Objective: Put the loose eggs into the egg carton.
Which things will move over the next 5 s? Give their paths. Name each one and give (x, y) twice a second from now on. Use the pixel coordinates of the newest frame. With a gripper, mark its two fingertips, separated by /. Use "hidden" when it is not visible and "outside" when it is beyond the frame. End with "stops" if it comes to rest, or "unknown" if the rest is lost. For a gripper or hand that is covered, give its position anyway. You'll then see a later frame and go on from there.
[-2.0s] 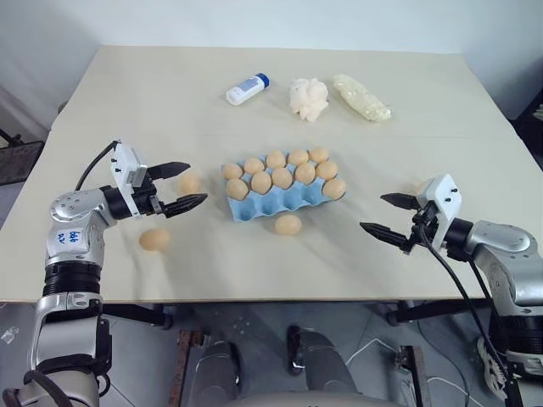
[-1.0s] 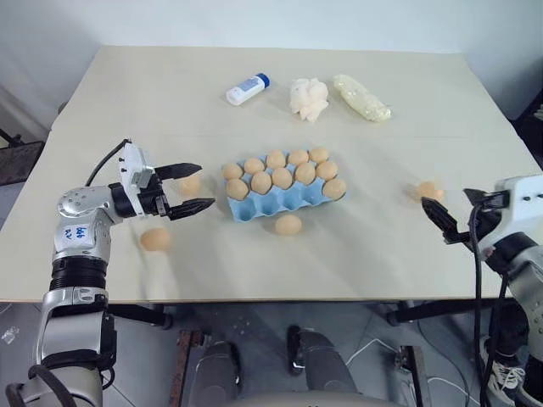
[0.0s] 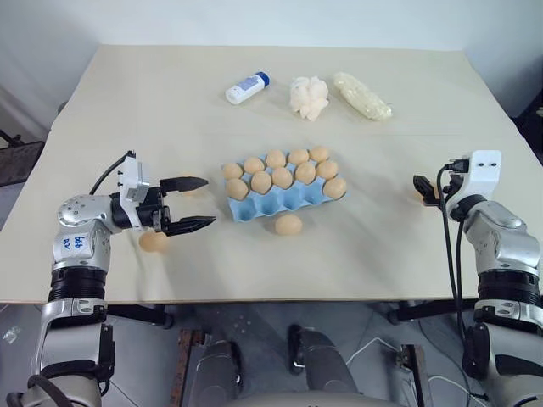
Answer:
brown egg: (428, 192) (427, 188) (422, 173) (333, 174) (303, 182) (309, 187) (317, 190) stops
brown egg: (288, 225) (286, 225) (286, 225) (286, 225) (286, 225) (289, 225) (292, 226) (288, 225) (288, 225) (287, 219) (289, 196)
left gripper: (209, 181)/(216, 218) (205, 192)/(212, 227) (203, 193)/(212, 227) (202, 181)/(215, 215) (201, 186)/(214, 221) (196, 191)/(207, 227) (191, 198)/(199, 235) (187, 206)/(193, 244) stops
right gripper: (450, 175)/(414, 176) (433, 176)/(403, 182) (429, 163)/(398, 167) (333, 163)/(311, 176) (301, 172)/(284, 185) (326, 194)/(308, 215) (356, 221)/(338, 250) (332, 227)/(317, 257) (301, 216)/(286, 246) (286, 207)/(274, 229) (289, 184)/(276, 203)

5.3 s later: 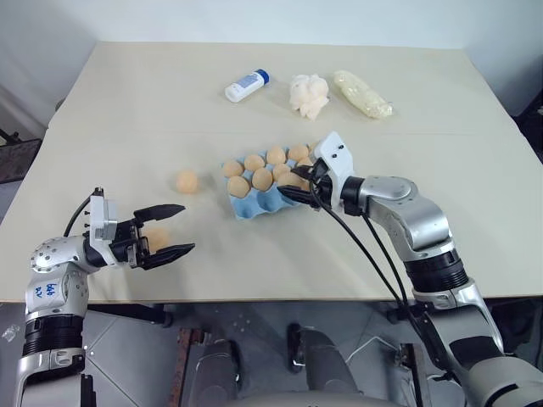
brown egg: (291, 182) (293, 194) stops
brown egg: (155, 239) (155, 239) (155, 239) (155, 239) (158, 241) (181, 194) (222, 169) (260, 191) (266, 200) stops
left gripper: (186, 207)/(195, 245) (172, 191)/(188, 228) (112, 181)/(154, 198) (115, 206)/(160, 215) (151, 224)/(177, 229) (190, 177)/(208, 186) (236, 154)/(249, 167) (273, 172)/(285, 192) (267, 163)/(285, 192) (227, 161)/(251, 183) (186, 159)/(217, 174)
right gripper: (290, 170)/(277, 187) (317, 162)/(300, 193) (344, 184)/(340, 222) (344, 187)/(346, 224) (342, 189)/(344, 224) (350, 189)/(349, 226) (356, 191)/(351, 229) (360, 191)/(351, 228) (364, 184)/(354, 221) (356, 181)/(348, 218) (348, 178)/(343, 214)

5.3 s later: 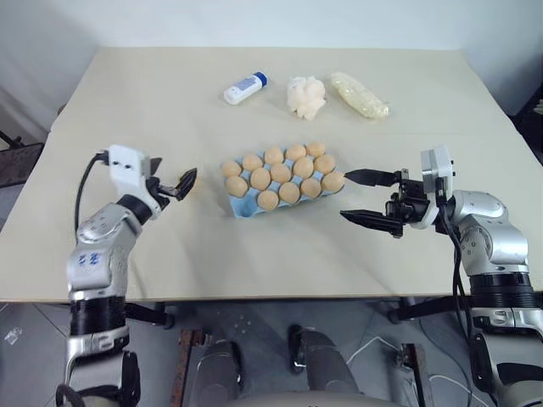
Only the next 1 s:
brown egg: (186, 184) (193, 173) (205, 159)
left gripper: (162, 158)/(197, 168) (191, 152)/(215, 162) (216, 144)/(229, 153)
right gripper: (344, 176)/(339, 212) (349, 177)/(343, 214) (355, 178)/(347, 215)

